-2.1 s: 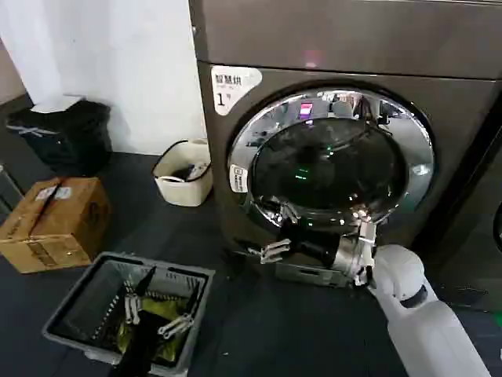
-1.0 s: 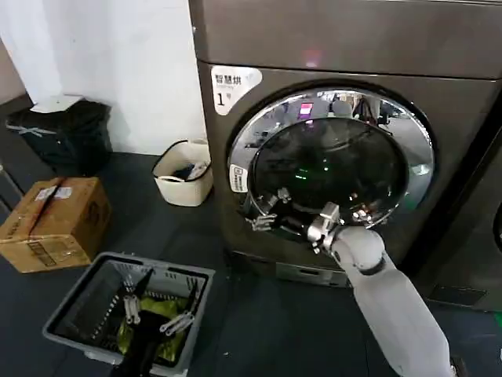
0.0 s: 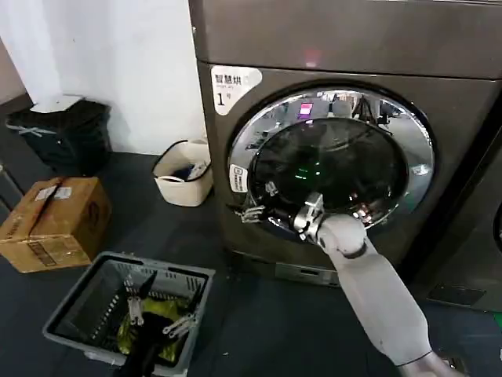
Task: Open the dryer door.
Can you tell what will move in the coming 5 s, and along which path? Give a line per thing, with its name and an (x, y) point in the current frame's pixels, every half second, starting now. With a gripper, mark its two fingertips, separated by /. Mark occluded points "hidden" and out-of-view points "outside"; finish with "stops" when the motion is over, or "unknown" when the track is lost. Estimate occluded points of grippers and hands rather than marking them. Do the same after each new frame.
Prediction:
round chrome-rimmed glass dryer door: (331, 163) (331, 166) (330, 171) (329, 176) (329, 181) (330, 187) (331, 192) (332, 198) (339, 203) (342, 206) (342, 206)
robot's left gripper: (162, 273)/(197, 283) (162, 272)/(197, 282) (158, 268)/(193, 278) (155, 265)/(190, 275) (132, 258)/(167, 265) (113, 246)/(147, 251) (107, 234)/(139, 240) (105, 224)/(136, 232) (123, 217)/(152, 228) (157, 206)/(183, 221) (200, 202)/(221, 221)
robot's right gripper: (226, 197)/(242, 179) (223, 208)/(238, 187) (223, 225)/(236, 201) (227, 242)/(236, 216) (230, 255)/(237, 228) (235, 270)/(240, 240) (245, 297)/(244, 261) (260, 317)/(254, 279) (269, 322)/(263, 282) (277, 325)/(271, 284) (292, 314)/(290, 274)

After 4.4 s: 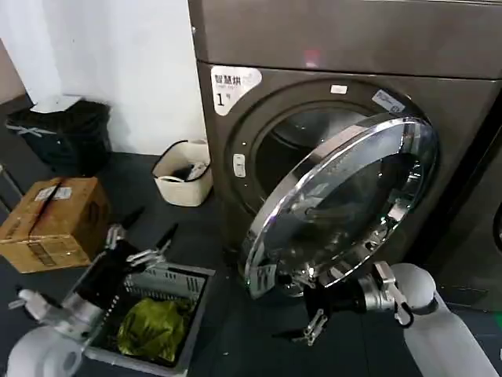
round chrome-rimmed glass dryer door: (342, 206) (342, 206) (343, 207) (344, 208) (347, 214) (354, 225) (377, 250) (395, 258) (396, 259) (419, 266) (438, 269)
robot's left gripper: (148, 206)/(175, 221) (190, 201)/(212, 220) (223, 204)/(242, 225) (236, 208)/(254, 231) (253, 220)/(270, 246) (271, 234)/(286, 265) (297, 255)/(310, 292) (317, 260)/(328, 298) (334, 265)/(346, 300) (360, 281)/(372, 319) (390, 300)/(402, 343)
robot's right gripper: (275, 325)/(269, 284) (287, 316)/(284, 276) (320, 304)/(322, 267) (366, 276)/(377, 247) (422, 258)/(441, 237) (480, 245)/outside outside outside outside outside outside

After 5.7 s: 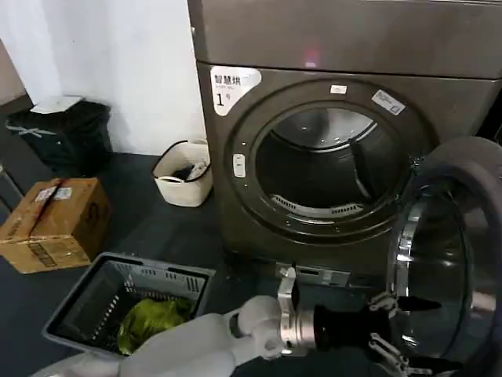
round chrome-rimmed glass dryer door: (465, 269) (476, 267) (486, 264) (491, 262) (493, 261) (495, 259) (497, 258) (498, 255) (500, 253) stops
robot's left gripper: (443, 310)/(459, 359) (468, 316)/(488, 367) (487, 304)/outside (497, 286)/outside (498, 274)/outside (493, 261)/outside (464, 247)/(490, 276) (440, 238)/(463, 263) (428, 238)/(450, 262) (434, 238)/(457, 263) (460, 240)/(487, 268)

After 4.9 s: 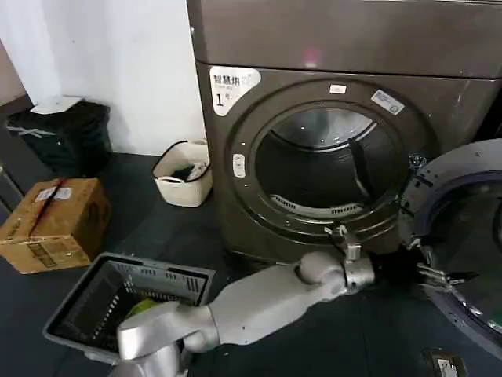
robot's left gripper: (452, 239)/(477, 267) outside (448, 235)/(473, 272) (404, 232)/(422, 273) (330, 214)/(343, 249) (271, 222)/(282, 255) (217, 242)/(224, 273) (167, 259)/(172, 288) (142, 270)/(146, 298) (135, 277)/(137, 306) (131, 280)/(133, 309)

